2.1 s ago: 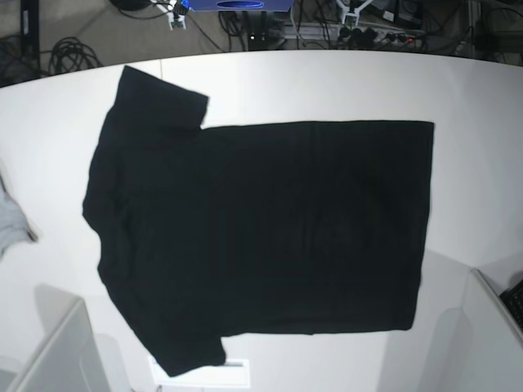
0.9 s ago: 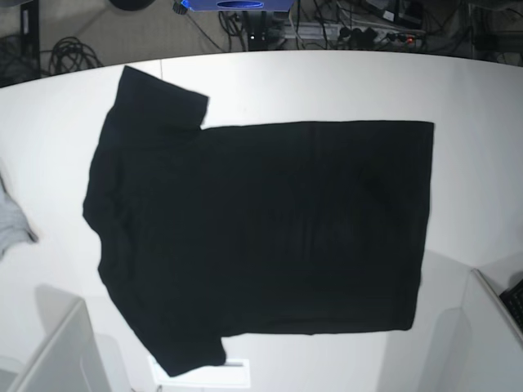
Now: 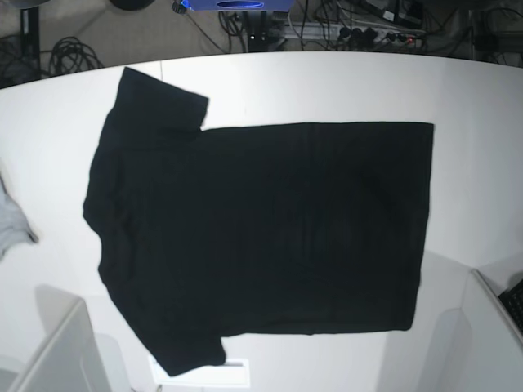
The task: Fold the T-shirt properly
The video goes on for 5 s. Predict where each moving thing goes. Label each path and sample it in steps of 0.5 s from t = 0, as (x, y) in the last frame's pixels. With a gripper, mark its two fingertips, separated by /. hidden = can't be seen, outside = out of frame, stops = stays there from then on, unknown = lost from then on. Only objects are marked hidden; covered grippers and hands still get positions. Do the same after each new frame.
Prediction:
black T-shirt: (252, 224) (252, 224) (252, 224) (252, 224) (252, 224) (252, 224) (252, 224) (252, 224) (252, 224) (254, 208) (255, 196)
robot's left gripper: outside (421, 19)/(421, 19) (426, 111)/(425, 111) (424, 129)/(423, 129) (476, 126)/(451, 125) (485, 124)/(463, 127) (448, 125)/(430, 131) (425, 147)/(412, 156) (410, 148)/(410, 148) (412, 128)/(412, 128) (417, 105)/(416, 105)
robot's right gripper: outside (102, 51)/(102, 51) (110, 129)/(110, 129) (82, 134)/(77, 117) (101, 120)/(95, 105) (132, 113)/(125, 100) (132, 103)/(131, 103) (131, 104)/(131, 104) (129, 109)/(129, 109) (113, 95)/(113, 94) (116, 76)/(115, 76)

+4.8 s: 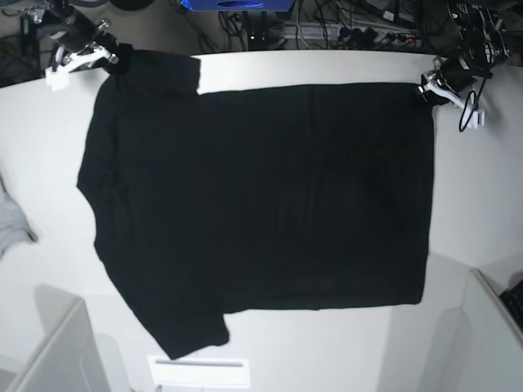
black T-shirt: (255, 197) (256, 195) (257, 211) (258, 227) (258, 231) stops
robot's left gripper: (414, 112)/(414, 112) (414, 118)/(413, 118) (421, 150)/(421, 150) (425, 172)/(425, 173) (424, 183)/(424, 183) (418, 195)/(417, 196) (418, 208)/(417, 208) (415, 213)/(415, 213) (411, 226)/(410, 226) (418, 218)/(408, 234) (461, 157)/(447, 171)
robot's right gripper: (116, 78)/(116, 77) (113, 104)/(113, 104) (111, 143)/(111, 143) (107, 179)/(106, 178) (134, 208)/(134, 208) (140, 224)/(139, 224) (149, 232)/(149, 232) (149, 227)/(149, 227) (126, 223)/(117, 213) (106, 212)/(95, 201) (86, 161)/(78, 147)

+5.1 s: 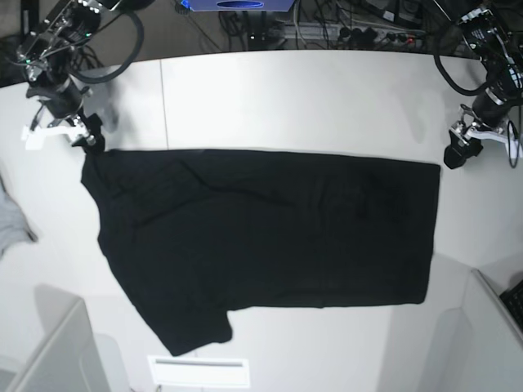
black T-shirt: (258, 234) (258, 234) (258, 234) (259, 224) (261, 199) (264, 174) (264, 165) (264, 159) stops
robot's left gripper: (462, 154)/(448, 168) (438, 163)/(424, 179) (435, 175)/(421, 192) (428, 161)/(428, 162) (430, 131)/(430, 132) (434, 95)/(433, 95) (434, 93)/(434, 93) (434, 80)/(433, 81) (481, 83)/(458, 96) (516, 165)/(494, 175) (499, 195)/(477, 202)
robot's right gripper: (91, 158)/(83, 144) (110, 161)/(105, 144) (107, 170)/(101, 153) (103, 155)/(103, 154) (96, 122)/(95, 121) (101, 91)/(101, 91) (100, 79)/(100, 78) (99, 80)/(98, 80) (65, 99)/(59, 87) (71, 177)/(62, 168) (113, 261)/(94, 250)

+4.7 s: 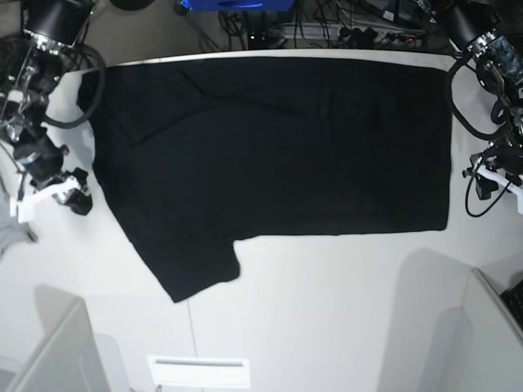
black T-shirt: (264, 157) (264, 157) (264, 157) (264, 157) (264, 157) (264, 157) (264, 157) (262, 157) (260, 155) (258, 148) (257, 139)
robot's left gripper: (504, 191)/(480, 197) (501, 187)/(479, 194) (508, 167)/(488, 177) (489, 180)/(471, 190) (465, 220)/(449, 232) (444, 232)/(429, 240) (437, 230)/(436, 231) (460, 229)/(458, 229) (451, 221)/(450, 221) (466, 196)/(465, 196) (465, 185)/(463, 185)
robot's right gripper: (84, 215)/(72, 207) (123, 276)/(105, 265) (142, 266)/(123, 257) (148, 259)/(145, 258) (147, 258)/(146, 257) (146, 258)/(146, 258) (144, 262)/(143, 261) (125, 269)/(125, 268) (120, 257)/(120, 256) (124, 246)/(123, 246) (127, 235)/(126, 235)

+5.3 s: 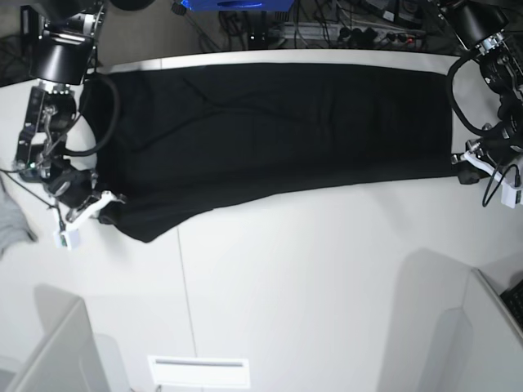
black T-shirt: (258, 134) (257, 127) (258, 121) (261, 117) (263, 116) (263, 116) (263, 116) (262, 132) (262, 145) (264, 150) (264, 151)
robot's left gripper: (461, 182)/(460, 183) (458, 176)/(457, 177) (457, 166)/(455, 166) (455, 151)/(454, 151) (454, 146)/(453, 146) (466, 138)/(442, 139) (443, 142)/(443, 142) (409, 147)/(408, 147) (416, 181)/(416, 181) (477, 168)/(477, 168) (484, 135)/(445, 138)
robot's right gripper: (113, 228)/(112, 227) (97, 201)/(97, 201) (93, 180)/(92, 180) (92, 141)/(92, 141) (104, 132)/(104, 132) (103, 134)/(91, 129) (102, 164)/(102, 164) (94, 169)/(94, 169) (103, 211)/(103, 211) (85, 222)/(85, 222) (118, 176)/(118, 176)

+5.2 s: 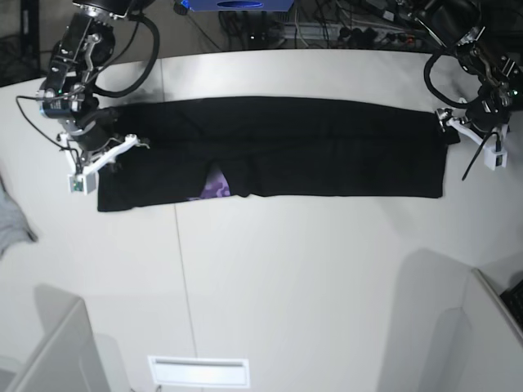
black T-shirt: (264, 151) (264, 151) (267, 151) (281, 150) (282, 148) (266, 148) (254, 149) (248, 149) stops
robot's left gripper: (468, 140)/(436, 145) (457, 154)/(426, 159) (429, 154)/(426, 155) (449, 151)/(447, 152) (447, 146)/(444, 146) (382, 146)/(379, 145) (318, 155)/(315, 154) (282, 153)/(279, 152) (282, 155)/(279, 154) (278, 159)/(266, 153) (226, 170)/(195, 149)
robot's right gripper: (121, 176)/(121, 176) (122, 170)/(122, 170) (122, 165)/(122, 165) (117, 158)/(117, 158) (117, 156)/(117, 156) (118, 157)/(118, 157) (117, 155)/(117, 155) (117, 155)/(117, 155) (117, 155)/(117, 155) (117, 155)/(117, 155) (113, 159)/(113, 159)

